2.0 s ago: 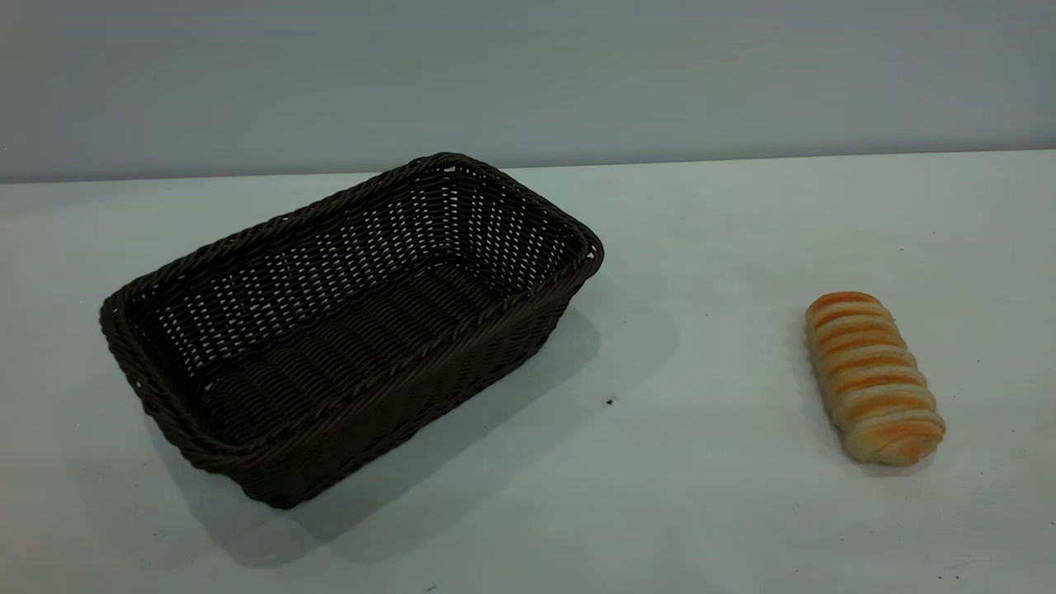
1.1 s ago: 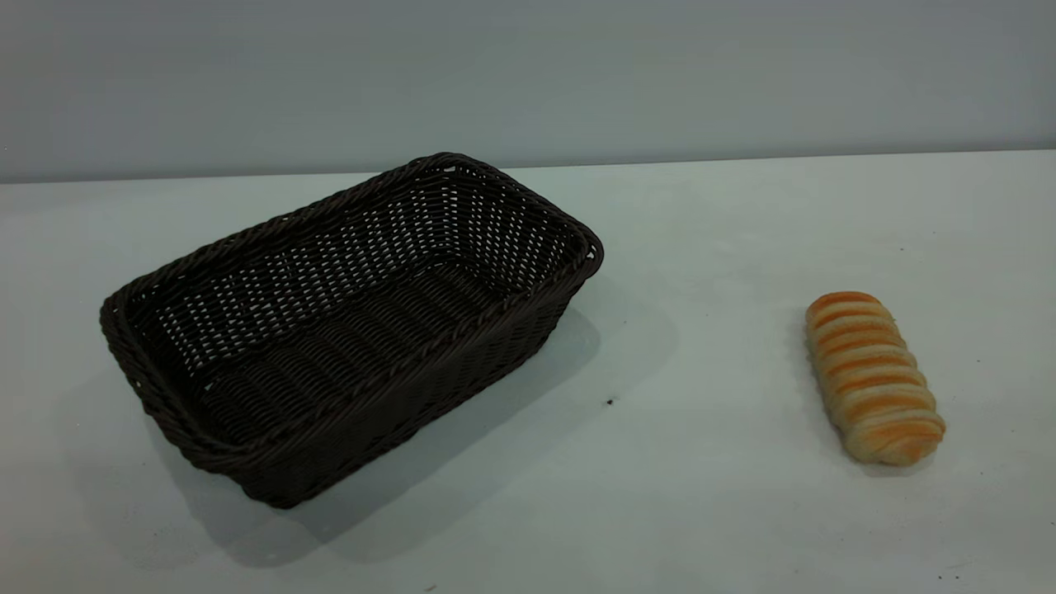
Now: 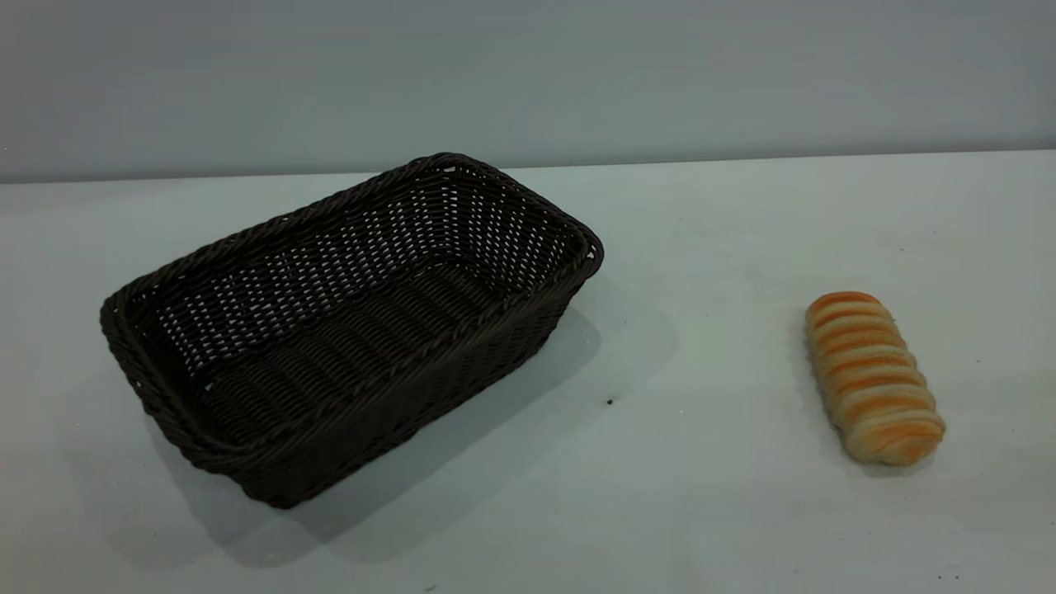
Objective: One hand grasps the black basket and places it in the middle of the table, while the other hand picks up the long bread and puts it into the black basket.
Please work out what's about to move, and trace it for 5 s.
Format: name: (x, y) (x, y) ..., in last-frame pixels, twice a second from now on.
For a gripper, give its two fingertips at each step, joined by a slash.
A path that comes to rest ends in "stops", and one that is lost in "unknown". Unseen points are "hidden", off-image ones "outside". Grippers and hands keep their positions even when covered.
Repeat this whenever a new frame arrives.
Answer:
black wicker basket: (348, 325) (348, 325) (348, 325) (348, 325) (348, 325) (348, 325) (349, 326) (375, 325) (434, 320) (479, 343) (481, 351)
robot's left gripper: outside outside outside/(55, 340) (135, 373)/(213, 336) (123, 358)/(203, 316) (70, 363)/(157, 325) (110, 417)/(189, 380) (175, 375)/(192, 366) (209, 276)/(226, 271) (299, 330)/(314, 327) (254, 301)/(319, 292)

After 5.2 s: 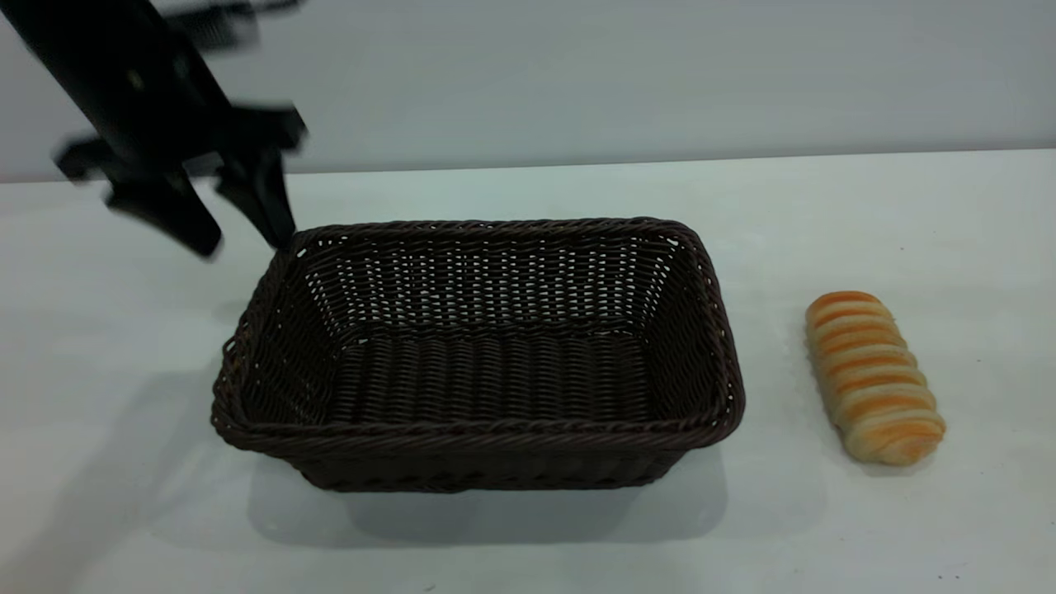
long striped bread: (873, 378) (873, 378) (873, 378) (831, 306) (751, 167) (581, 365) (598, 358) stops
robot's left gripper: (221, 250)/(295, 243) outside outside outside outside outside outside outside outside outside outside
robot's right gripper: outside (1046, 225)/outside (921, 318)/(977, 315) (868, 420)/(889, 417) (759, 195)/(764, 195) (587, 238)/(635, 233) (1040, 187)/outside outside outside outside outside

